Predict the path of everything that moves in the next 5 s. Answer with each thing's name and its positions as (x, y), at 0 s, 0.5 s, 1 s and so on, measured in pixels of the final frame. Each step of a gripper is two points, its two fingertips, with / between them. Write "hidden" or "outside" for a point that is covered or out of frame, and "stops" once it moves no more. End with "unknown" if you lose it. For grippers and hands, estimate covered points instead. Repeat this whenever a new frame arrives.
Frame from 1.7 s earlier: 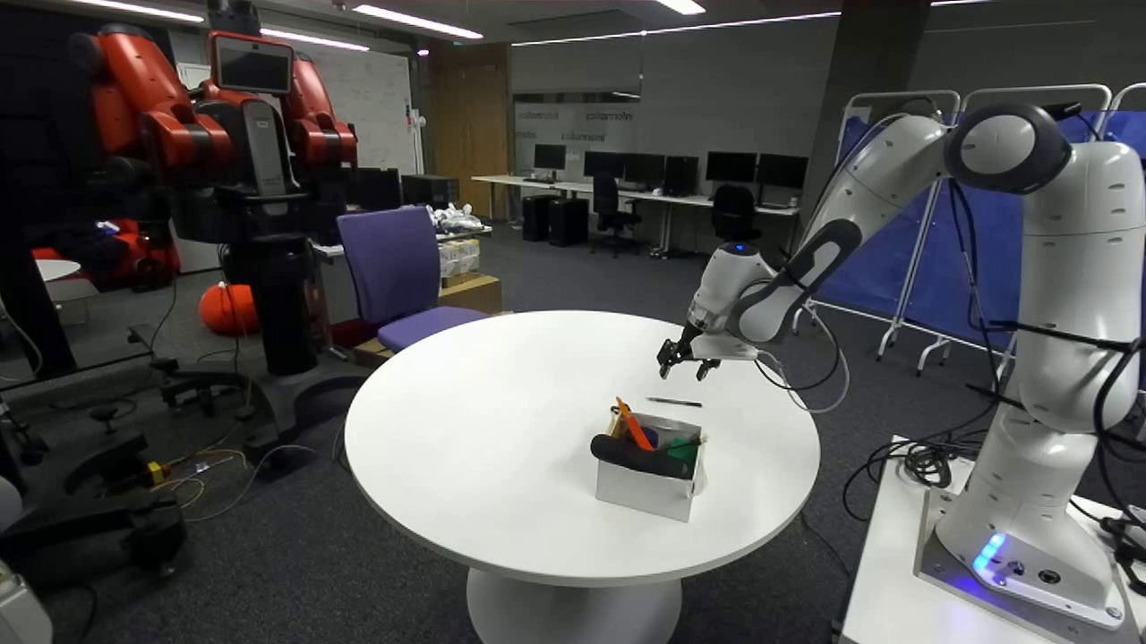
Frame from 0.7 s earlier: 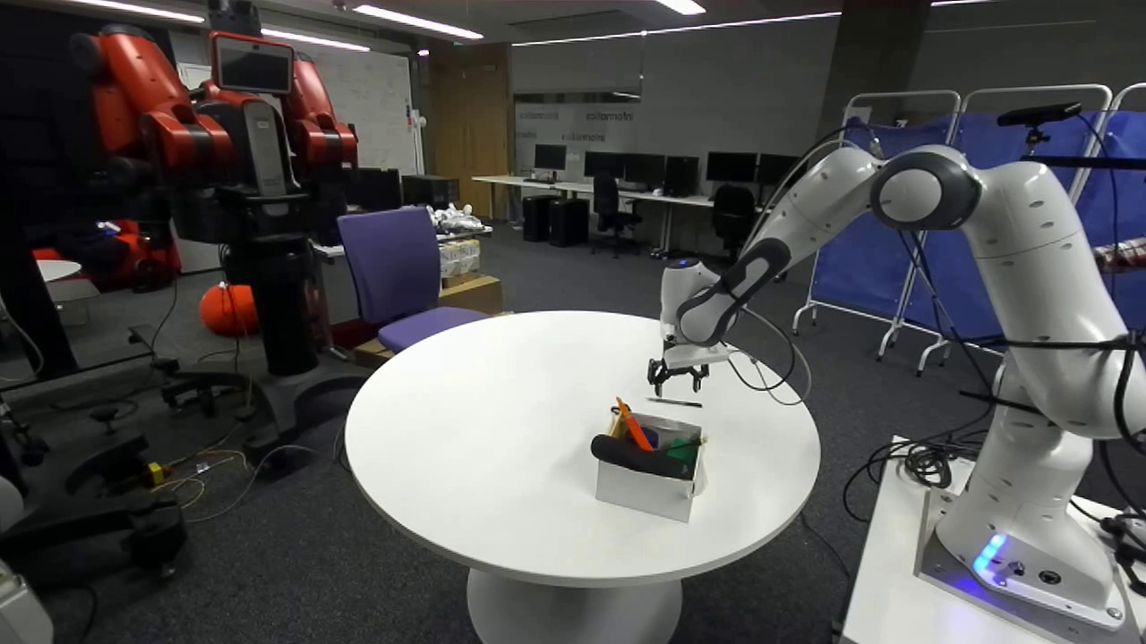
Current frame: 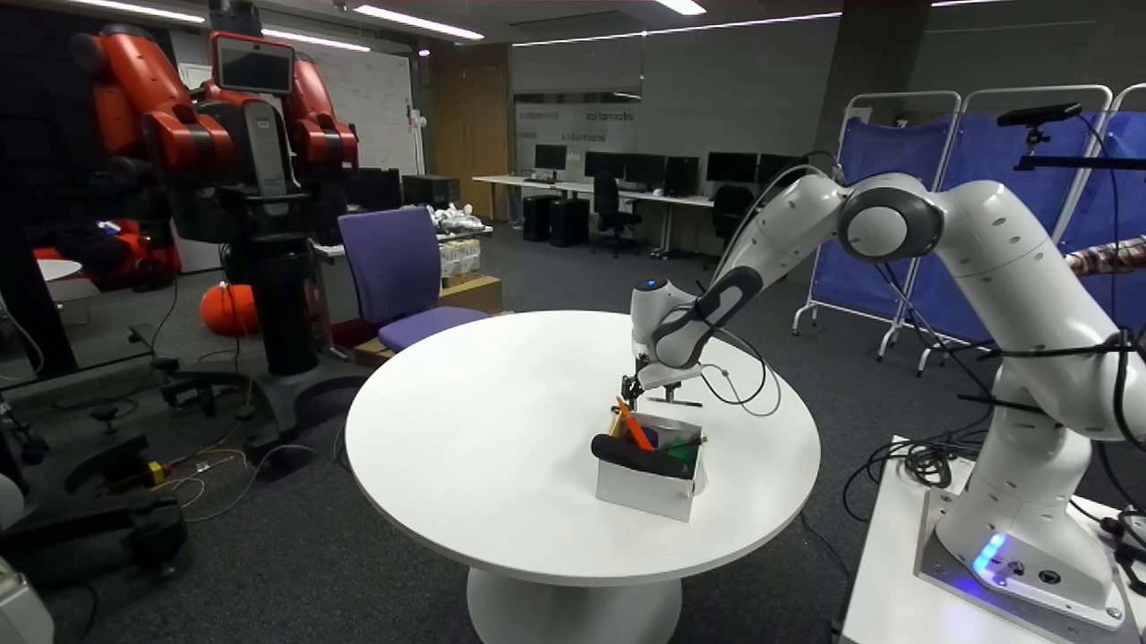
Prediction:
metal utensil: (630, 415) (630, 415) (630, 415) (631, 415) (633, 414) (638, 406) (642, 385) (646, 386) (643, 408) (641, 426) hidden
gripper: (667, 400)/(636, 408) (662, 402)/(632, 412) (659, 408)/(630, 418) (649, 413)/(631, 419) (641, 413)/(635, 414) (636, 400)/(636, 400) (642, 379)/(641, 379) (643, 378)/(642, 378) (636, 408)/(636, 408) (648, 413)/(632, 420) (674, 391)/(640, 405)

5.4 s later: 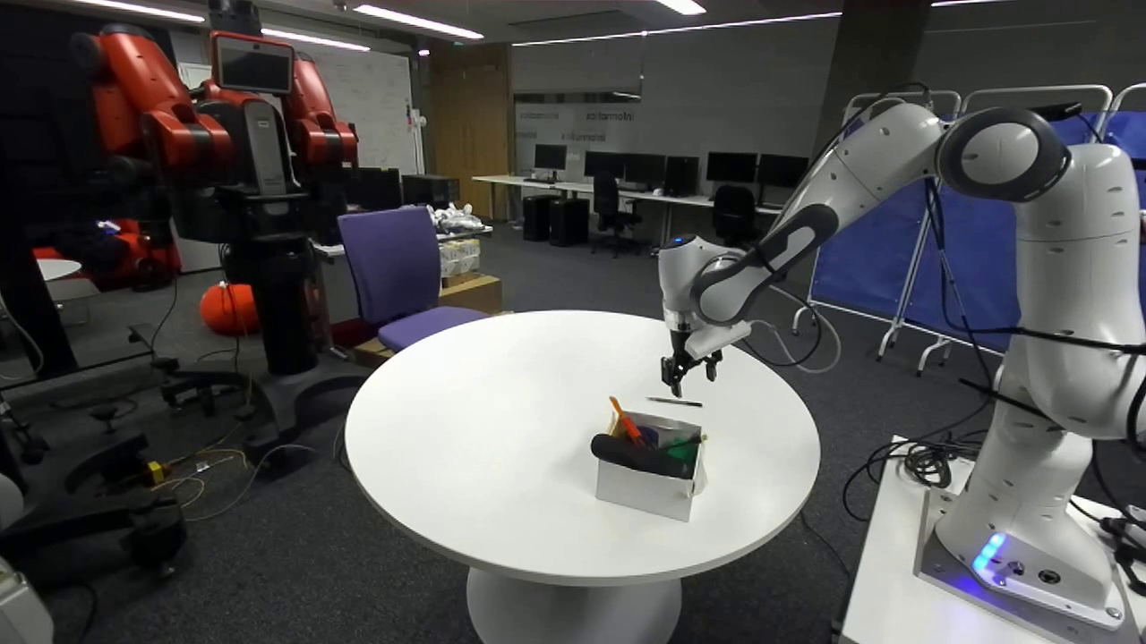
gripper: (709, 380)/(679, 395) (746, 364)/(730, 385) (729, 353)/(724, 378) (699, 360)/(699, 385) (686, 371)/(688, 392) (681, 378)/(682, 397) (684, 386)/(684, 404) (686, 391)/(686, 408) (686, 395)/(686, 407) (685, 397)/(685, 399) (681, 396)/(681, 396)

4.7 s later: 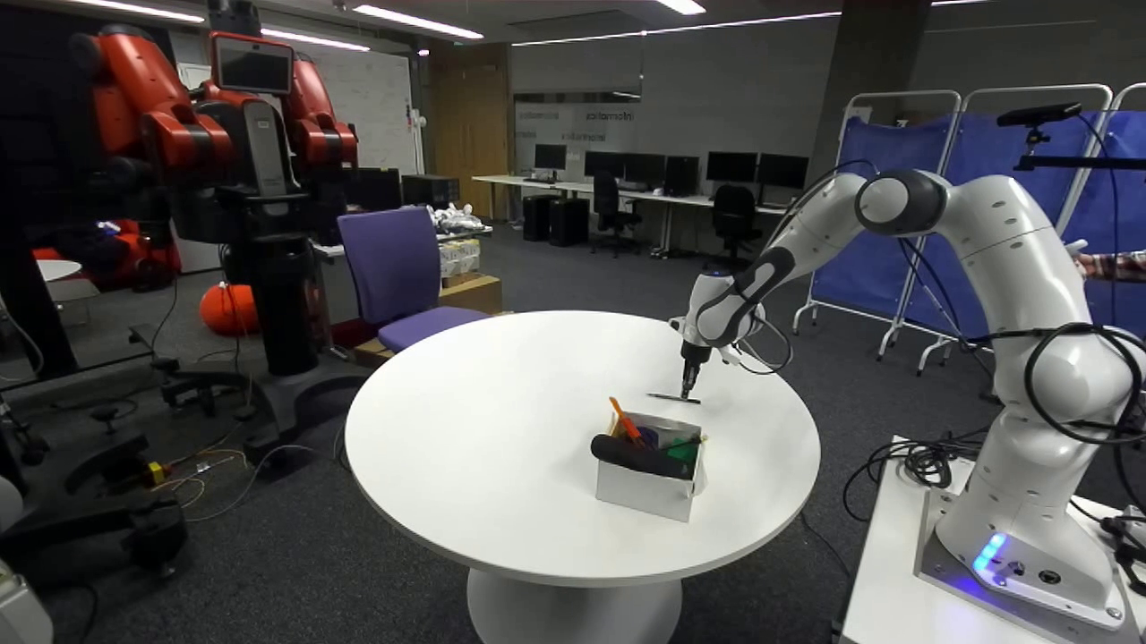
table knife: (673, 397) (673, 397) (673, 397) (673, 397) (673, 397) (673, 397) (673, 397) (673, 397) (673, 395) (672, 394) (660, 375)
gripper: (684, 397)/(684, 397) (679, 392)/(679, 393) (682, 386)/(682, 397) (685, 389)/(685, 401) (686, 392)/(686, 403) (688, 394)/(688, 405) (689, 395)/(689, 405) (688, 395)/(688, 405) (687, 399)/(688, 401) (687, 397)/(687, 399) (675, 375)/(675, 377)

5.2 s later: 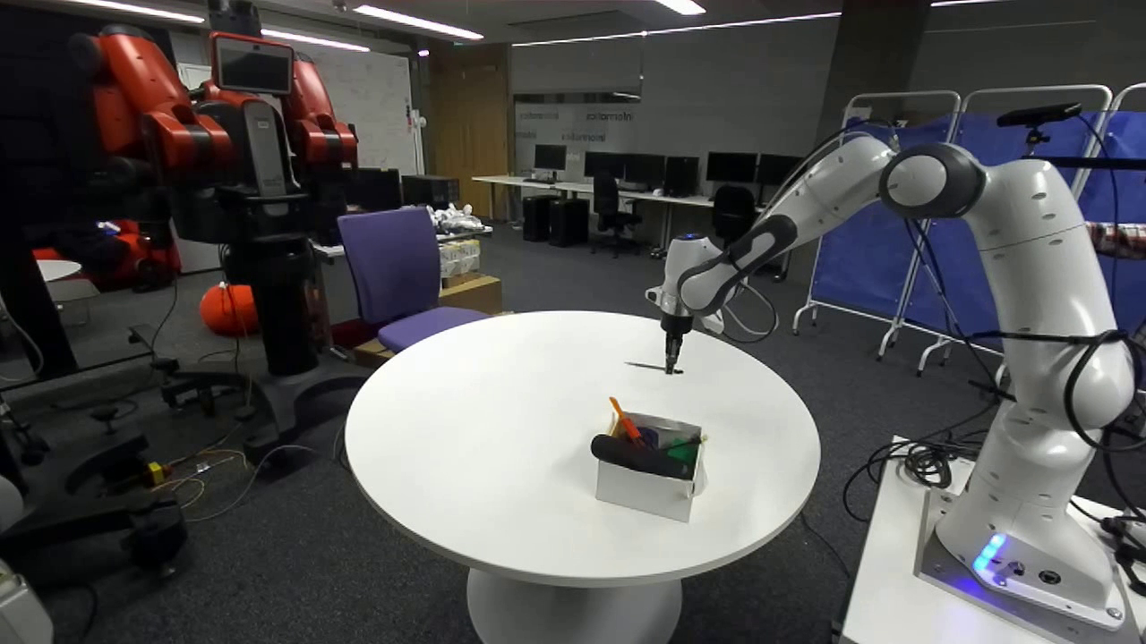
table knife: (655, 367) (649, 387) (654, 423) (657, 443) (662, 446) stops
gripper: (669, 371)/(669, 373) (664, 391)/(663, 393) (671, 429)/(669, 432) (669, 445)/(667, 447) (674, 437)/(665, 449) (691, 412)/(672, 437) (721, 370)/(701, 393) (740, 331)/(721, 354) (747, 328)/(729, 352) stops

